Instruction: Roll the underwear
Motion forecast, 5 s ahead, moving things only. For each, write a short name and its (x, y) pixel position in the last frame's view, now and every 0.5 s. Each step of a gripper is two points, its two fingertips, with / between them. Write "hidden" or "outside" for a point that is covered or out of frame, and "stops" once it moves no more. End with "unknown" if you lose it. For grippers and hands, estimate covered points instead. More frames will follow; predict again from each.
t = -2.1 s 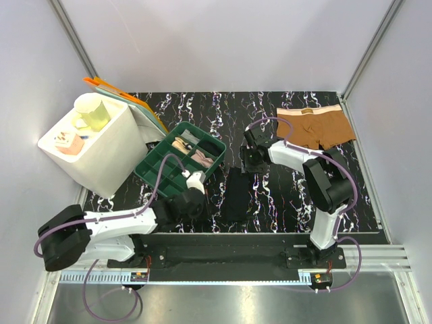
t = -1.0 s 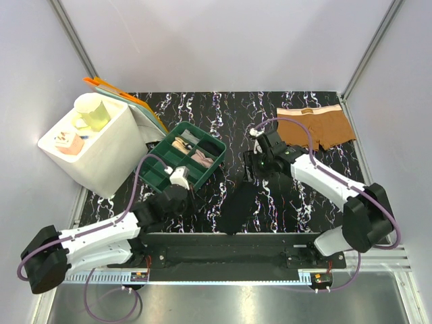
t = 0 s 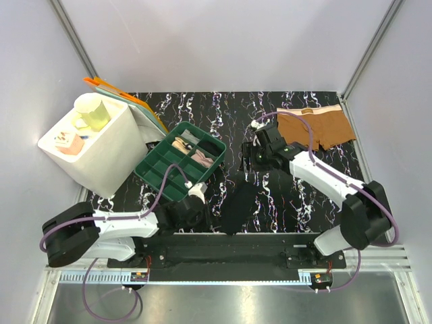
black underwear: (238, 207) (238, 207) (238, 207) (238, 206) (238, 206) (238, 201) (240, 195) (241, 194) (242, 197) (242, 201) (239, 205)
robot's left gripper: (218, 224)/(220, 224) (215, 227)/(218, 226) (212, 226)/(217, 226) (214, 226)/(218, 226) (218, 226)/(218, 226) (209, 207)/(209, 207) (210, 197)/(210, 197) (211, 193)/(211, 193) (214, 181)/(221, 184) (210, 192)/(218, 194) (213, 206)/(220, 207)
robot's right gripper: (241, 170)/(254, 168) (241, 169)/(255, 168) (241, 170)/(255, 169) (241, 170)/(255, 169) (241, 171)/(255, 170) (240, 173)/(254, 171) (234, 171)/(247, 169) (236, 177)/(249, 175) (241, 184)/(254, 184) (238, 203)/(251, 205) (233, 213)/(246, 215)

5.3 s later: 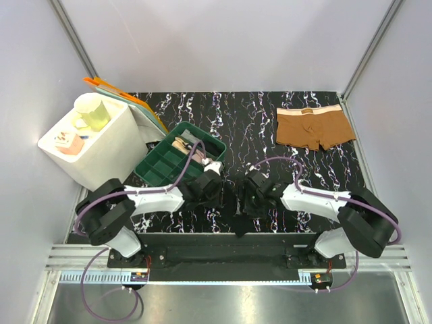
robot's left gripper: (218, 201)/(225, 201) (228, 185)/(235, 186) (234, 167)/(240, 169) (224, 189)/(231, 191) (217, 216)/(224, 217) (219, 226)/(228, 224) (221, 230)/(230, 227) (222, 230)/(230, 228) (228, 229)/(230, 229) (227, 228)/(227, 228) (225, 225)/(225, 225)
robot's right gripper: (235, 215)/(248, 217) (238, 216)/(252, 219) (238, 217)/(251, 220) (242, 226)/(246, 227) (241, 227)/(241, 227) (241, 229)/(241, 229) (238, 226)/(238, 226) (240, 227)/(240, 227) (241, 228)/(241, 228) (237, 225)/(250, 226) (225, 237)/(236, 227)

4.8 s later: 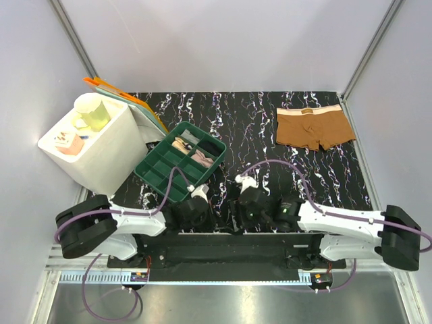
robot's left gripper: (226, 225)/(226, 225) (224, 226)/(224, 226) (223, 224)/(223, 224) (220, 223)/(222, 222) (201, 216)/(214, 211) (195, 214)/(209, 213) (202, 213)/(215, 216) (215, 212)/(225, 218) (222, 215)/(228, 219) (225, 219)/(225, 219) (223, 216)/(223, 216)
robot's right gripper: (228, 224)/(240, 220) (221, 237)/(232, 226) (224, 237)/(233, 228) (227, 230)/(227, 230) (228, 234)/(228, 234) (227, 233)/(227, 233) (225, 230)/(225, 230) (227, 228)/(227, 228) (226, 226)/(226, 226) (227, 224)/(227, 224) (229, 219)/(240, 214)

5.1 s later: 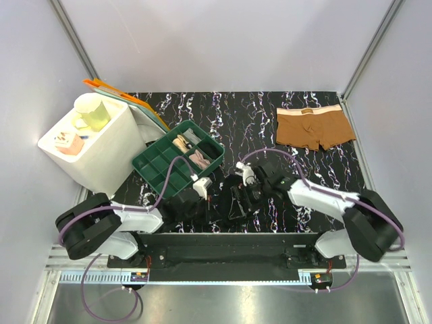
black underwear: (234, 200) (231, 198) (229, 197) (227, 196) (225, 195) stops
stack of orange and teal folders: (130, 113) (130, 113) (130, 113) (130, 113) (132, 113) (144, 113) (157, 113) stops
robot's left gripper: (221, 217)/(221, 217) (222, 216)/(222, 216) (222, 216)/(222, 216) (222, 216)/(222, 216) (221, 214)/(221, 214) (221, 212)/(221, 212) (220, 213)/(220, 213) (214, 216)/(216, 215) (206, 209)/(215, 208) (204, 207)/(214, 208) (204, 209)/(216, 211)
robot's right gripper: (230, 217)/(241, 212) (229, 219)/(240, 211) (224, 223)/(236, 213) (220, 224)/(231, 214) (226, 222)/(238, 212) (225, 228)/(236, 217) (228, 221)/(231, 218) (225, 222)/(225, 222) (224, 215)/(224, 215) stops

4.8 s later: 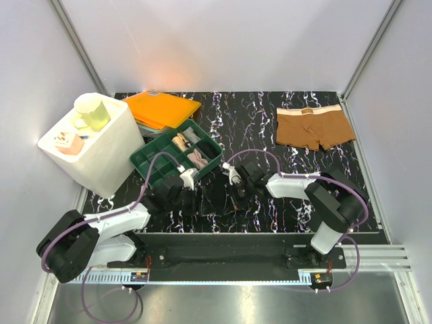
robot's left gripper: (204, 209)/(215, 210) (208, 207)/(219, 208) (212, 206)/(216, 206) (215, 205)/(215, 205) (214, 210)/(214, 210) (213, 214)/(213, 214) (213, 215)/(213, 215) (210, 216)/(210, 216) stops
robot's right gripper: (225, 212)/(225, 212) (225, 214)/(225, 214) (225, 214)/(225, 214) (224, 212)/(232, 208) (217, 218)/(225, 208) (216, 226)/(222, 216) (220, 226)/(224, 219) (214, 224)/(216, 221) (214, 228)/(222, 216) (213, 231)/(218, 223) (214, 228)/(218, 223)

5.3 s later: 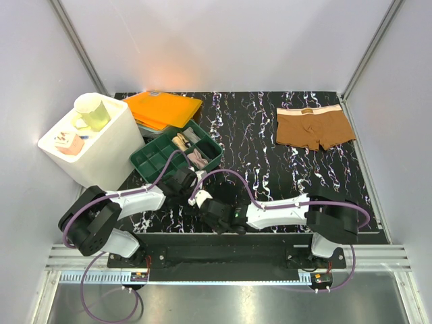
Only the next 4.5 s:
black underwear: (225, 199) (223, 201) (222, 202) (220, 202) (219, 202) (219, 202) (218, 202) stops
robot's left gripper: (209, 217)/(209, 217) (200, 214)/(205, 214) (199, 205)/(205, 206) (206, 206)/(211, 207) (214, 214)/(219, 215) (212, 215)/(217, 217) (210, 216)/(216, 218) (208, 219)/(212, 220) stops
robot's right gripper: (215, 224)/(215, 224) (212, 230)/(212, 230) (215, 228)/(215, 228) (214, 227)/(214, 227) (215, 225)/(215, 225) (216, 224)/(216, 224) (216, 224)/(216, 224) (217, 222)/(217, 222) (217, 220)/(220, 219) (220, 219)/(226, 214)

